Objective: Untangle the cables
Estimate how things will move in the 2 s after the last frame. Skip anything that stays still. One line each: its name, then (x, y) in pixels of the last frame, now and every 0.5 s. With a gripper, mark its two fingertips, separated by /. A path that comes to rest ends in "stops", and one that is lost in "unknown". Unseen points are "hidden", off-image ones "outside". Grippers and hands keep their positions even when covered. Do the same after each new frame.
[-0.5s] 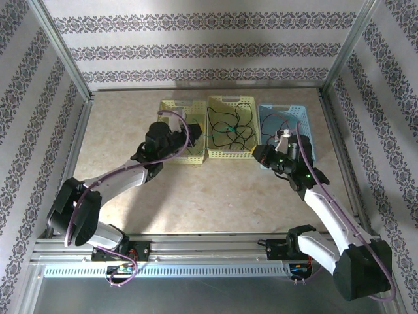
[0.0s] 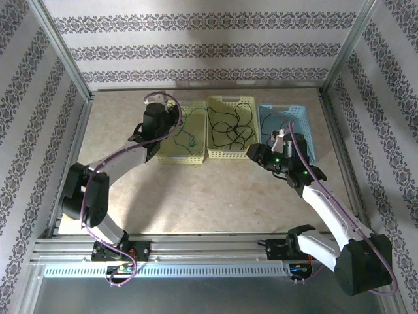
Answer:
robot's left gripper: (176, 108)/(176, 107) (172, 111)/(184, 107) (123, 130)/(148, 122) (98, 166)/(121, 157) (114, 147)/(137, 143)
robot's right gripper: (246, 150)/(252, 154) (248, 151)/(254, 156) (277, 144)/(298, 151) (278, 149)/(302, 152) (272, 140)/(295, 141)

